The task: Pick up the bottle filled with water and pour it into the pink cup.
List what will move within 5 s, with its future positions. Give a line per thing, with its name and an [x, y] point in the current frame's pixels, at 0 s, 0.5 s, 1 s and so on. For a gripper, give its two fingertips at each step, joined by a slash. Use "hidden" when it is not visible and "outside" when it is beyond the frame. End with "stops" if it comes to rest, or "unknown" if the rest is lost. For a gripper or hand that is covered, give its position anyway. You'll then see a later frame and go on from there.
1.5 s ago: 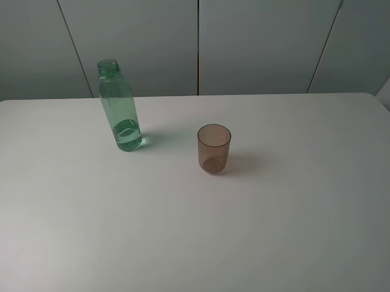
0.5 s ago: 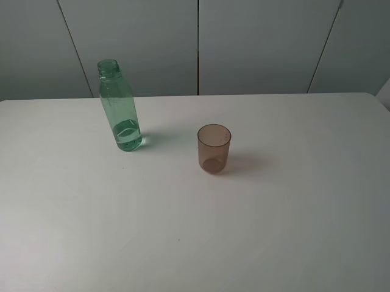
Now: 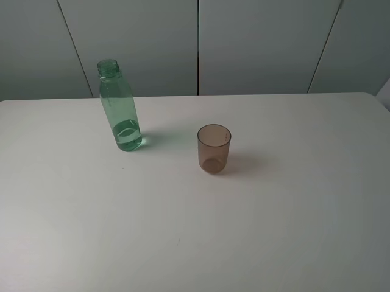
black robot gripper: outside outside outside outside outside [97, 141]/[85, 125] [109, 135]/[96, 122] [120, 128]/[107, 119] [125, 123]/[113, 115] [127, 119]/[114, 112] [129, 115]/[116, 109]

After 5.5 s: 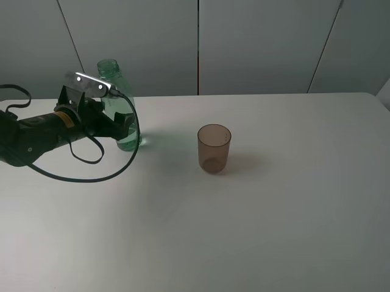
green transparent bottle: [120, 107] [120, 107] [120, 107] [120, 107] [120, 107] [120, 107] [120, 107] [121, 105] [128, 100] [152, 91] [166, 90]
black robot gripper: [135, 117]/[121, 112] [141, 113]/[127, 108] [143, 111]/[129, 108] [145, 114]/[130, 110] [146, 117]/[130, 112] [144, 114]/[130, 111] [144, 113]/[130, 111] [142, 111]/[129, 108] [147, 107]/[133, 102] [167, 102]/[152, 87] [176, 107]/[164, 82]

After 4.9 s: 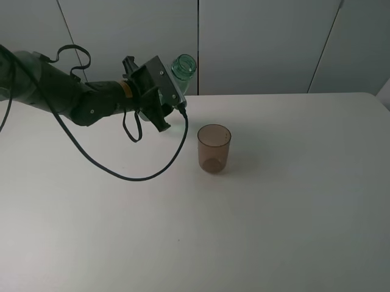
green transparent bottle: [166, 90] [168, 92] [170, 94] [172, 95] [176, 94] [176, 94] [175, 93] [175, 93] [176, 92] [178, 91] [178, 89]
black robot gripper: [176, 107]/[163, 82] [176, 108]/[167, 80] [177, 108]/[171, 78] [177, 109]/[176, 77] [179, 109]/[182, 79] [178, 109]/[184, 80] [176, 108]/[184, 79] [176, 108]/[185, 78] [176, 107]/[186, 77] [177, 106]/[188, 77] [177, 104]/[190, 74]

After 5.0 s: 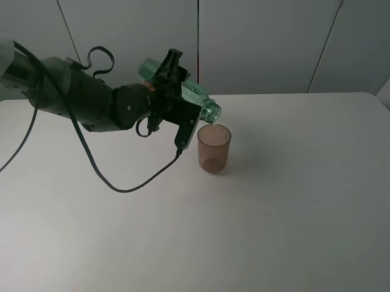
green transparent bottle: [178, 89] [177, 87] [176, 86] [177, 82] [176, 80] [176, 78] [178, 76] [180, 74] [183, 68] [187, 67] [189, 68]
black robot gripper: [177, 104]/[190, 74] [175, 102]/[189, 73] [174, 101]/[189, 72] [173, 97]/[190, 68] [172, 93]/[190, 64] [171, 90]/[190, 63] [172, 88]/[193, 62] [173, 86]/[196, 61] [177, 79]/[201, 55] [180, 77]/[206, 55] [182, 77]/[208, 56]

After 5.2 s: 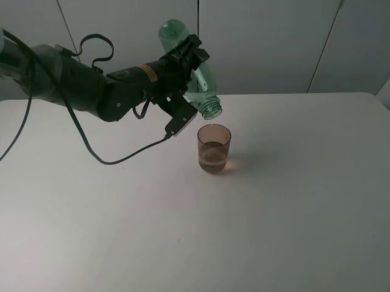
green transparent bottle: [190, 68] [192, 69] [184, 70] [168, 79] [139, 67] [139, 82] [143, 100] [145, 105] stops
black robot gripper: [182, 77]/[209, 56] [186, 80]/[211, 55] [185, 85]/[195, 51] [179, 96]/[167, 65] [159, 80]/[139, 64] [160, 90]/[142, 83] [163, 105]/[146, 100] [164, 111]/[147, 105] [160, 118]/[145, 111] [154, 128]/[142, 118] [133, 135]/[126, 119]

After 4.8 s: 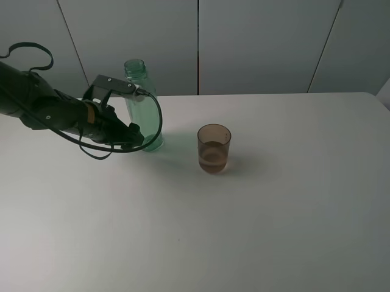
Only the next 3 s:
black robot gripper: [144, 138]/[137, 125] [117, 131]/[110, 111] outside outside outside outside outside

